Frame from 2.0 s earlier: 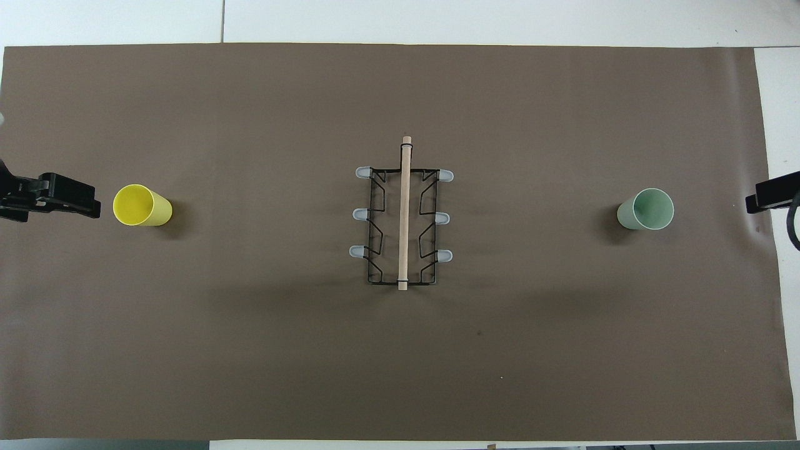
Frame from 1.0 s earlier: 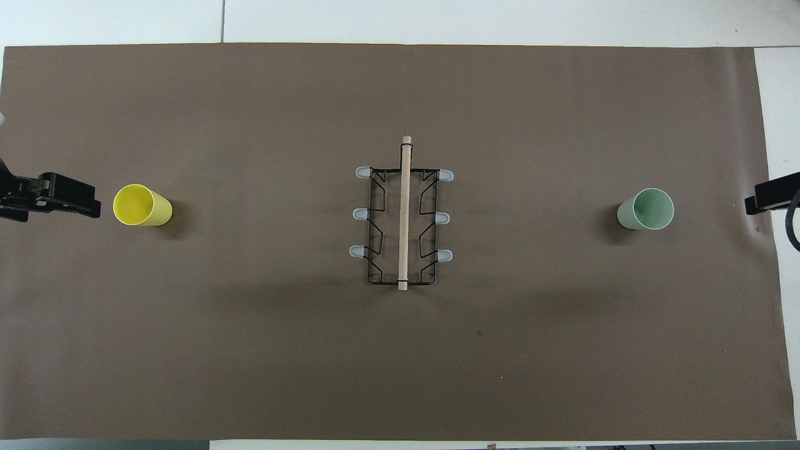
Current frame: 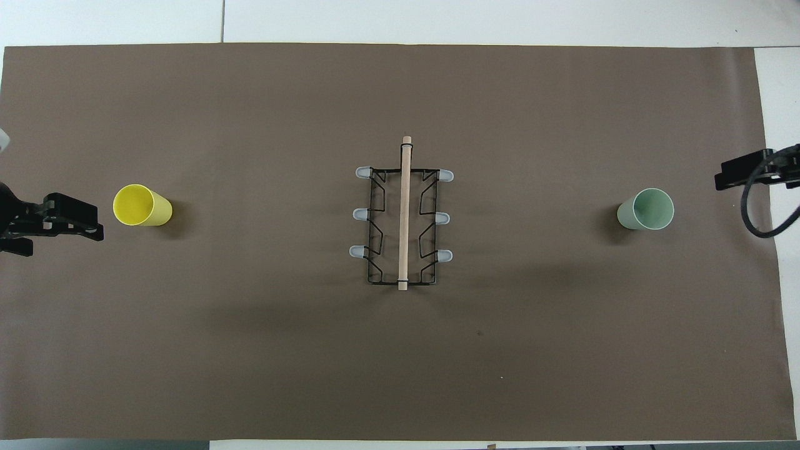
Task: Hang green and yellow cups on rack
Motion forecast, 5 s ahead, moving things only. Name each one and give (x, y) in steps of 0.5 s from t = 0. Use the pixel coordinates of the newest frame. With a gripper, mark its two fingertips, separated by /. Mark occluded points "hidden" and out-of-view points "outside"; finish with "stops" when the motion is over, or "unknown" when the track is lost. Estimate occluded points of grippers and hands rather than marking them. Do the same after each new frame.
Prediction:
yellow cup: (142, 206) (142, 206) (142, 206) (142, 206) (142, 206) (143, 206) (145, 205) (145, 205) (149, 201) (134, 184) (146, 183)
robot's left gripper: (95, 232)/(29, 248) (73, 188)/(38, 242) (84, 163)/(79, 223) (70, 166)/(78, 214) (99, 186)/(116, 222) (112, 200)/(133, 235) (132, 193)/(158, 224) (140, 190)/(168, 220) (152, 190)/(174, 214) (131, 166)/(154, 190) (144, 159)/(160, 194)
robot's right gripper: (787, 179)/(721, 181) (719, 144)/(657, 164) (670, 150)/(646, 200) (637, 154)/(631, 204) (627, 153)/(626, 202) (611, 169)/(608, 215) (606, 178)/(601, 221) (615, 188)/(614, 229) (623, 189)/(627, 232) (632, 187)/(637, 230) (635, 189)/(643, 232)

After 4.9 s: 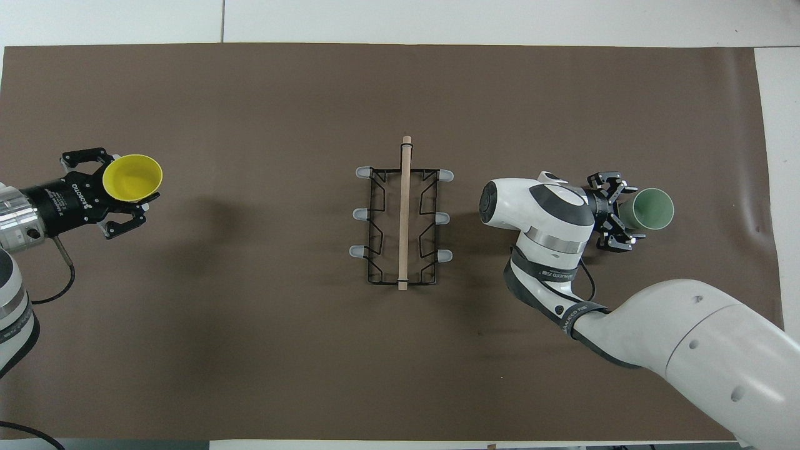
yellow cup: (131, 177) (190, 199) (248, 220) (295, 237) (308, 240) (318, 243) (319, 241) (321, 241) (335, 248) (351, 250) (366, 252)
green cup: (646, 210) (650, 209) (660, 208) (694, 204) hidden (691, 199) (655, 193) (615, 187) (574, 195) (557, 220) (536, 243)
robot's left gripper: (136, 159)/(156, 191) (185, 170)/(190, 209) (242, 192)/(238, 231) (287, 211)/(277, 249) (312, 218)/(295, 253) (325, 219)/(307, 252) (326, 215)/(307, 248) (324, 218)/(306, 250) (339, 224)/(321, 256) (360, 231)/(341, 264) (368, 235)/(340, 282)
robot's right gripper: (634, 189)/(641, 231) (642, 190)/(649, 229) (653, 189)/(655, 222) (708, 182)/(694, 216) (735, 187)/(711, 217) (719, 191)/(700, 219) (665, 179)/(648, 204) (608, 174)/(601, 198) (560, 183)/(563, 210) (536, 218)/(544, 249) (524, 226)/(530, 258)

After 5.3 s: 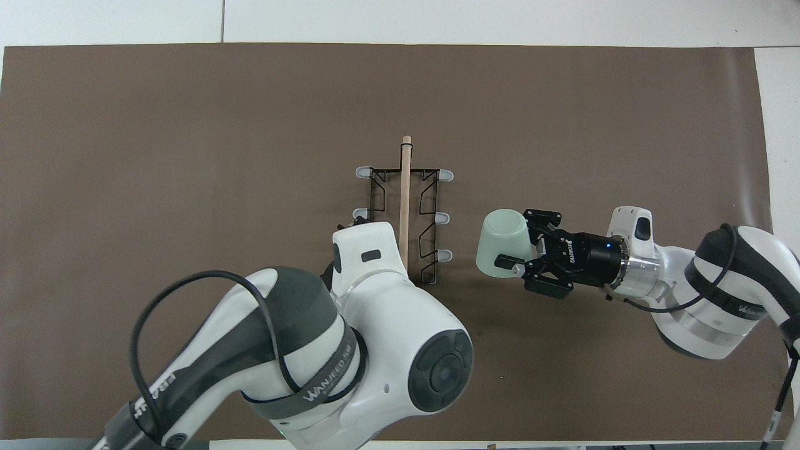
green cup: (504, 244) (458, 245) (445, 245) (444, 247) (440, 257) stops
robot's left gripper: (338, 228)/(304, 275) (252, 197)/(203, 232) (201, 193)/(145, 216) (185, 185)/(126, 206) (135, 187)/(71, 204) (90, 195)/(21, 209) (76, 205)/(6, 214) (76, 206)/(7, 213) (87, 206)/(18, 212) (86, 206)/(17, 212) (89, 200)/(21, 206)
robot's right gripper: (491, 224)/(493, 258) (452, 226)/(447, 259) (440, 226)/(433, 259) (441, 227)/(433, 260) (448, 223)/(437, 268) (461, 213)/(450, 259) (518, 202)/(514, 243) (568, 194)/(552, 211) (643, 186)/(603, 200) (726, 211)/(667, 214) (743, 235)/(680, 233)

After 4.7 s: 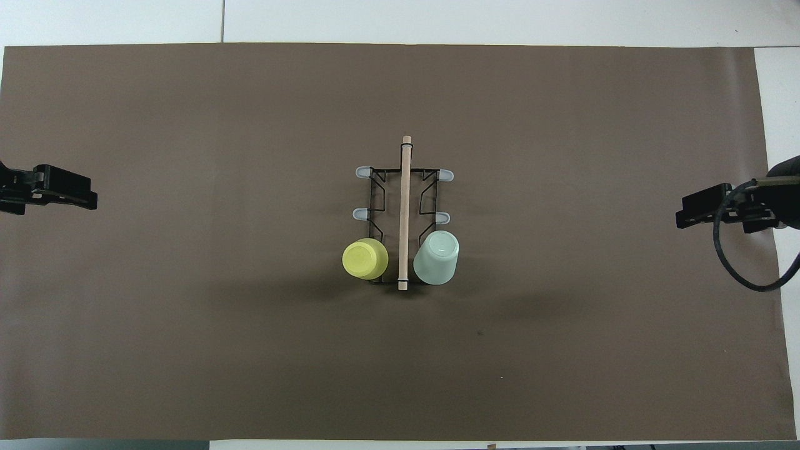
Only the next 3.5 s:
robot's right gripper: (746, 225)/(682, 221) (758, 234)/(695, 232) (779, 219)/(713, 216) (791, 217)/(722, 216) outside/(744, 204) outside/(747, 216) outside/(753, 207) outside/(753, 201)

